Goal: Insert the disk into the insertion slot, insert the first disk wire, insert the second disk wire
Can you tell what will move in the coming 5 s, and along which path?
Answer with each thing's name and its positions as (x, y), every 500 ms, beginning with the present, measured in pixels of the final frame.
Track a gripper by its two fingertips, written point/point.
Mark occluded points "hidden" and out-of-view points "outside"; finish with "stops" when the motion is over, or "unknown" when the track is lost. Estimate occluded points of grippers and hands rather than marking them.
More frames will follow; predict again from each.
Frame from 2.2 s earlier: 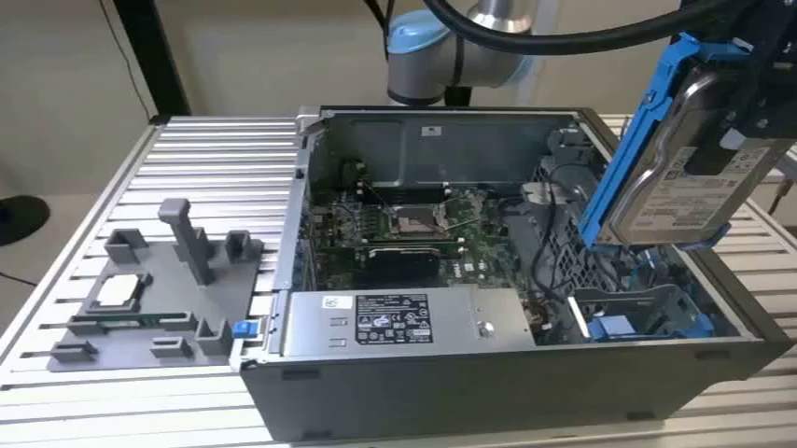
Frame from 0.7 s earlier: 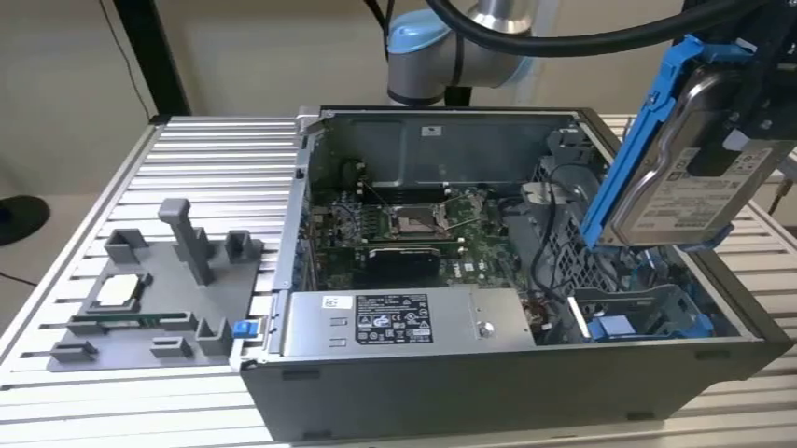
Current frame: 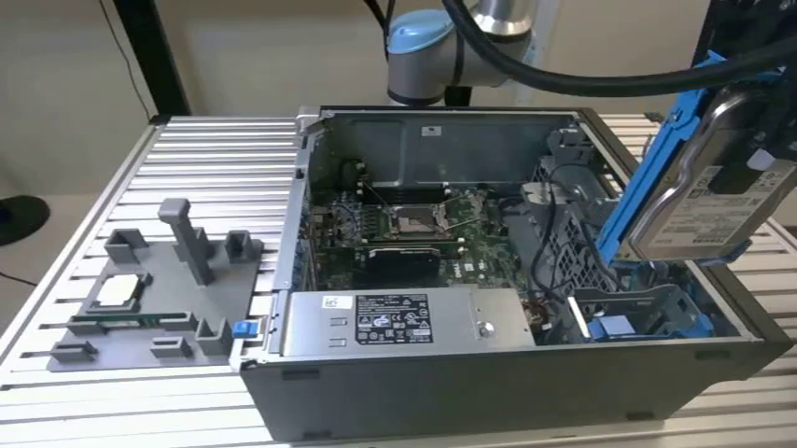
hard disk in blue caddy: (712, 171) (717, 182) (716, 193) (708, 203) (700, 213) (692, 223) (684, 233) (677, 238) (670, 243) (664, 248) (653, 268)
gripper: (710, 174)/(710, 174) (717, 190)/(717, 190) (714, 200)/(714, 200) (709, 210)/(709, 210) (704, 219)/(704, 219) (698, 228)/(698, 228) (691, 236)/(691, 236) (684, 243)/(684, 243) (674, 246)/(674, 246) (665, 248)/(665, 248) (664, 253)/(664, 253)

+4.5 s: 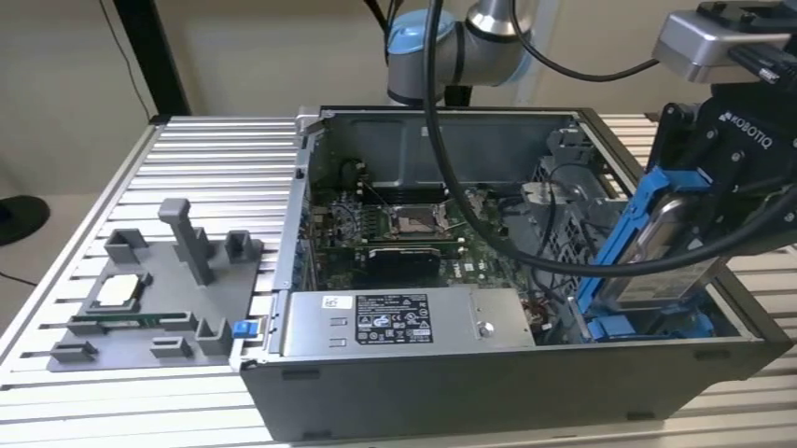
hard disk in blue caddy: (664, 248) (653, 268) (642, 288) (632, 308) (621, 328) stops
gripper: (665, 248)/(665, 248) (664, 253)/(664, 253) (666, 256)/(666, 256) (661, 263)/(661, 263) (642, 219)/(699, 295) (646, 211)/(705, 288) (649, 205)/(710, 282) (647, 201)/(707, 276) (637, 196)/(694, 267) (630, 194)/(684, 263) (630, 194)/(685, 263)

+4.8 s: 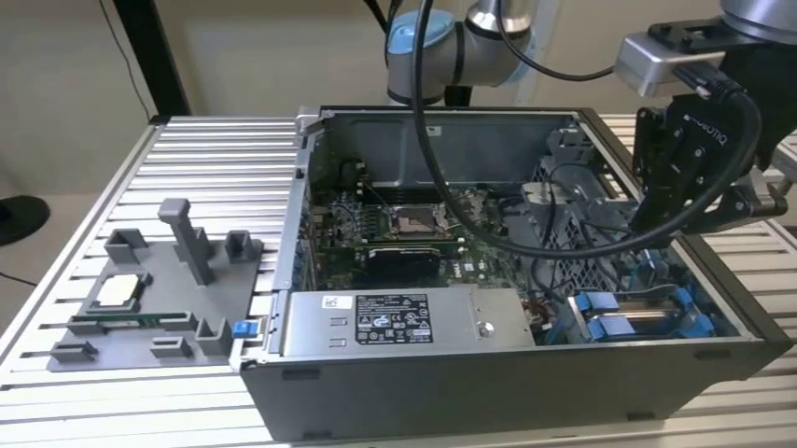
black disk wire: (609, 236) (609, 236) (609, 236) (609, 236) (609, 236) (609, 235) (611, 234) (618, 235) (623, 241) (626, 246) (629, 248)
gripper: (630, 194)/(684, 263) (630, 196)/(684, 264) (628, 196)/(682, 265) (627, 196)/(681, 264) (627, 195)/(681, 264) (646, 237)/(646, 237) (647, 237)/(647, 237) (657, 243)/(657, 243) (664, 253)/(664, 253) (666, 263)/(666, 263) (667, 269)/(667, 269)

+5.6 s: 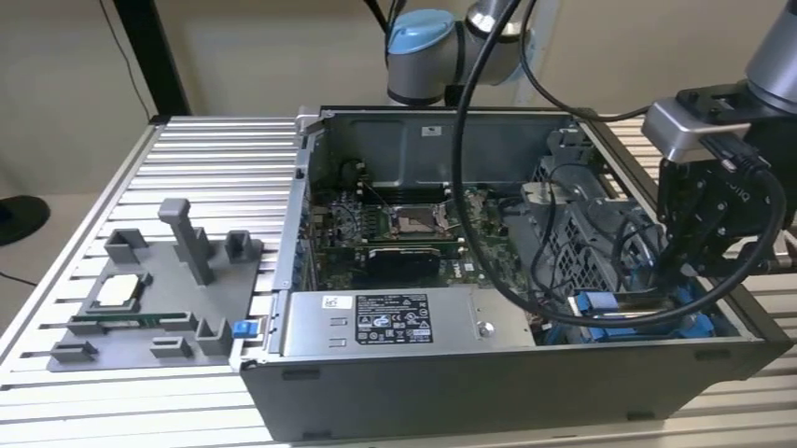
gripper: (668, 276)/(668, 276) (666, 278)/(666, 278) (667, 279)/(667, 279) (667, 280)/(667, 280) (664, 281)/(664, 281) (663, 281)/(663, 281) (662, 283)/(662, 283) (660, 284)/(660, 284) stops

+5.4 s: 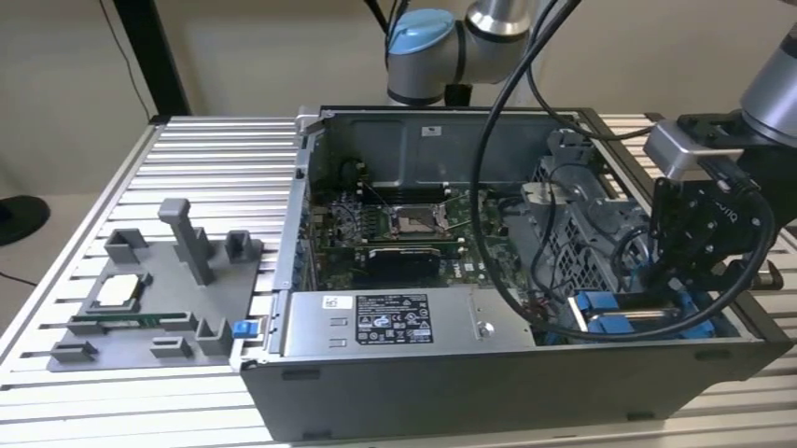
gripper: (654, 292)/(654, 292) (653, 292)/(653, 292) (660, 283)/(660, 283) (669, 271)/(669, 271) (673, 267)/(673, 267) (678, 264)/(678, 264) (685, 263)/(685, 263) (690, 262)/(690, 262) (673, 221)/(728, 291) stops

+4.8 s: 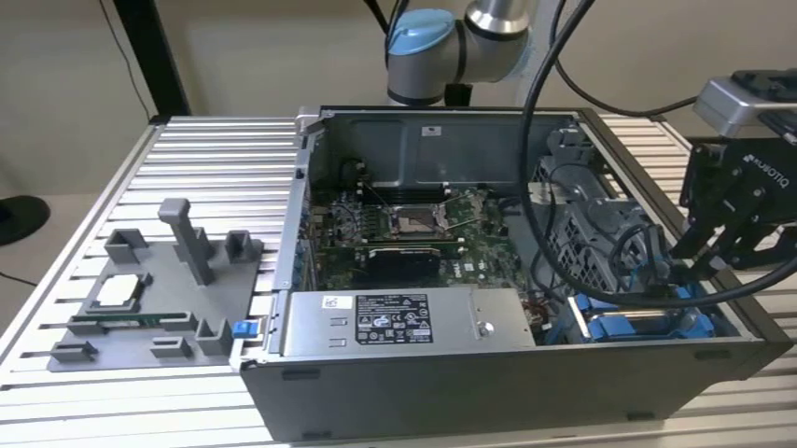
gripper: (671, 225)/(725, 294) (669, 226)/(723, 294) (670, 226)/(724, 295) (669, 228)/(722, 296) (683, 269)/(683, 269) (682, 269)/(682, 269) (687, 263)/(687, 263) (682, 261)/(682, 261) (672, 262)/(672, 262) (660, 263)/(660, 263) (658, 266)/(658, 266)

